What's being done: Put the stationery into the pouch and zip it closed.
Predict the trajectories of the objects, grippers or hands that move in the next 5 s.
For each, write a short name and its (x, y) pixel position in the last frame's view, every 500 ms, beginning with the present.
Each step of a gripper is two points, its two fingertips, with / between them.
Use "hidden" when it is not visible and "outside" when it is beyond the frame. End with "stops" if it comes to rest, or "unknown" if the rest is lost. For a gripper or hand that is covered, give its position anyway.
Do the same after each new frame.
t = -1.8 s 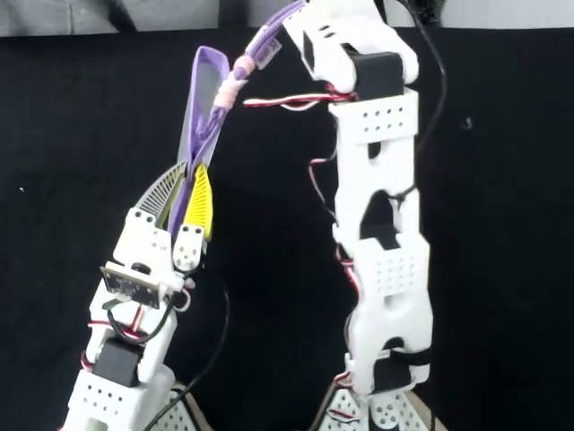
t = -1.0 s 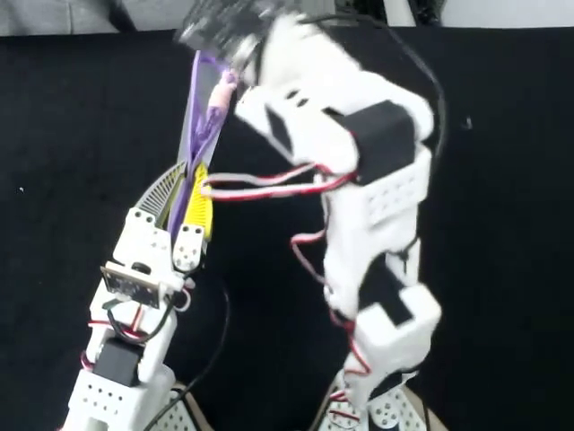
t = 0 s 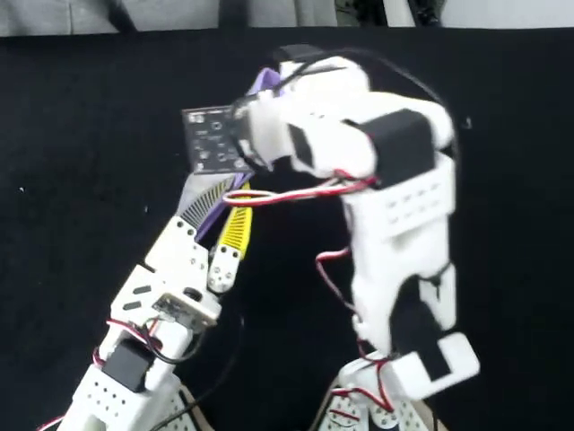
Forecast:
purple mesh zipper pouch: (230, 153) (233, 151) (237, 150) (237, 150) (237, 150) (238, 152) (240, 153) (242, 154) (255, 156) (246, 160) (246, 161)
right gripper: (261, 113)/(278, 92) (260, 151)/(287, 137) (258, 184)/(291, 151) (257, 193)/(291, 156) (247, 182)/(283, 147) (252, 175)/(287, 142) (257, 167)/(291, 136) (263, 170)/(283, 146) (297, 151)/(309, 125) (300, 66)/(318, 48) (312, 53)/(330, 38)

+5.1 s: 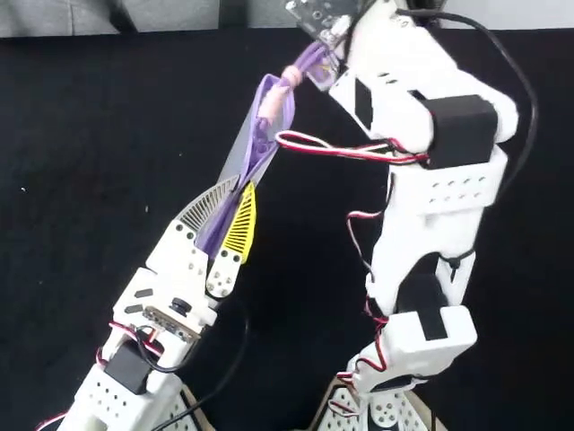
right gripper: (314, 50)/(333, 36) (287, 108)/(306, 88) (267, 163)/(291, 141) (264, 191)/(292, 170) (258, 199)/(284, 180) (255, 192)/(280, 173) (253, 187)/(279, 167) (252, 186)/(277, 165) (250, 180)/(279, 156) (264, 181)/(288, 163) (273, 193)/(317, 163)

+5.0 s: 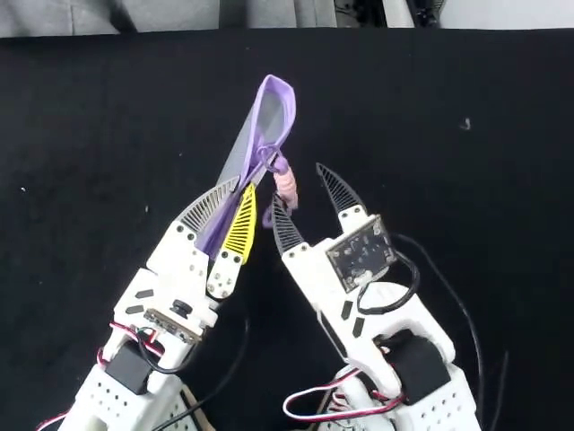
left gripper: (239, 177)/(253, 182) (239, 177)/(253, 182) (239, 177)/(253, 182) (239, 177)/(253, 182) (239, 177)/(253, 182) (239, 177)/(253, 182) (238, 176)/(252, 181) (237, 175)/(251, 181) (237, 175)/(250, 181) (230, 174)/(244, 178) (223, 170)/(237, 174)
right gripper: (273, 193)/(317, 163) (263, 193)/(302, 158) (257, 189)/(292, 171) (259, 191)/(296, 168) (259, 193)/(292, 170) (268, 176)/(297, 155) (292, 132)/(318, 112) (316, 88)/(340, 69) (348, 58)/(372, 38) (378, 38)/(403, 13) (330, 84)/(366, 59)

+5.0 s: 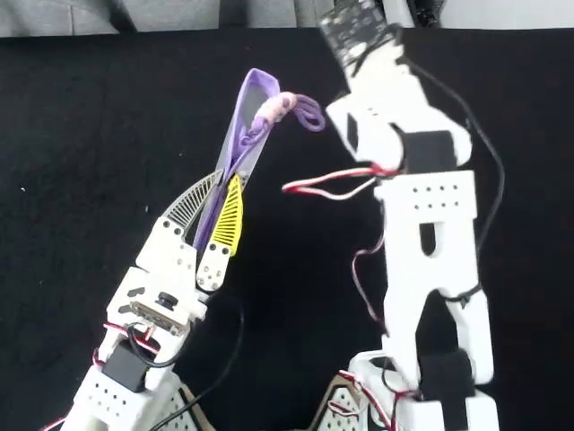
right gripper: (330, 84)/(366, 59) (317, 99)/(355, 75) (303, 115)/(343, 90) (300, 110)/(340, 86) (300, 101)/(338, 77) (302, 101)/(339, 76) (305, 108)/(343, 82) (307, 114)/(346, 88) (296, 142)/(333, 115) (282, 174)/(316, 148) (285, 203)/(322, 174)

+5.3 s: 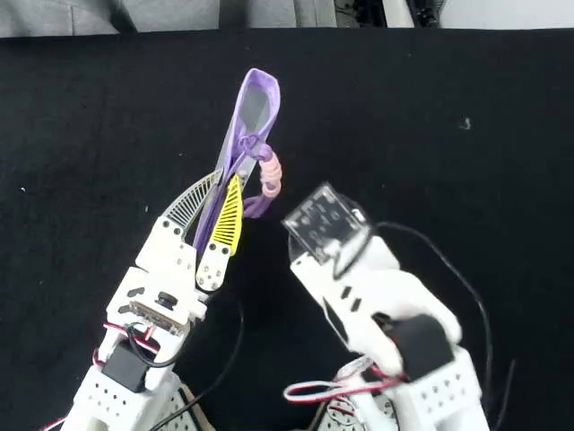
purple mesh zipper pouch: (238, 154) (238, 154) (238, 154) (238, 154) (238, 154) (237, 154) (234, 154) (229, 152) (224, 151) (227, 152) (229, 152)
left gripper: (223, 170)/(237, 174) (223, 170)/(237, 174) (223, 170)/(237, 174) (223, 170)/(237, 174) (223, 170)/(237, 174) (223, 170)/(236, 174) (220, 168)/(233, 173) (213, 165)/(226, 169) (207, 163)/(221, 166) (210, 164)/(223, 168) (212, 164)/(225, 169)
right gripper: (290, 220)/(329, 189) (281, 213)/(320, 181) (273, 207)/(310, 174) (263, 213)/(298, 178) (256, 220)/(289, 184) (254, 216)/(288, 183) (248, 207)/(282, 175) (239, 198)/(274, 167) (232, 189)/(260, 165) (261, 162)/(280, 145) (316, 97)/(334, 80)

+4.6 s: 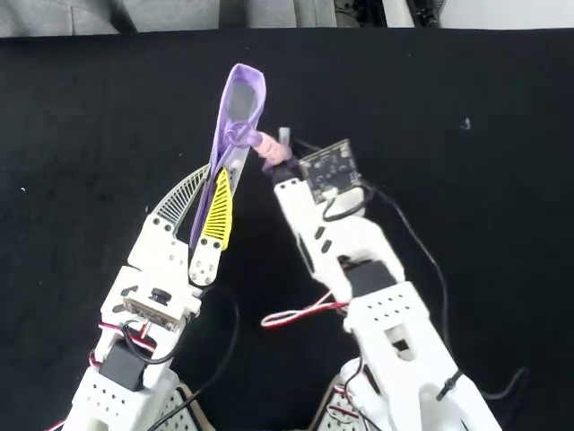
purple mesh zipper pouch: (228, 152) (229, 152) (240, 145) (251, 139) (265, 153) (278, 166) (291, 180) (279, 194) (251, 223) (280, 193) (294, 204)
left gripper: (211, 164)/(224, 168) (212, 164)/(225, 169) (209, 162)/(219, 165) (205, 159)/(213, 161) (218, 169)/(234, 178) (230, 180)/(255, 195) (243, 190)/(276, 212) (247, 202)/(283, 226) (208, 225)/(246, 254) (201, 213)/(239, 235) (182, 195)/(220, 212)
right gripper: (268, 156)/(287, 139) (328, 83)/(346, 66) outside outside outside outside (289, 0)/(312, 0) (266, 11)/(283, 0) (224, 36)/(233, 13) (289, 17)/(297, 2) (329, 11)/(345, 0)

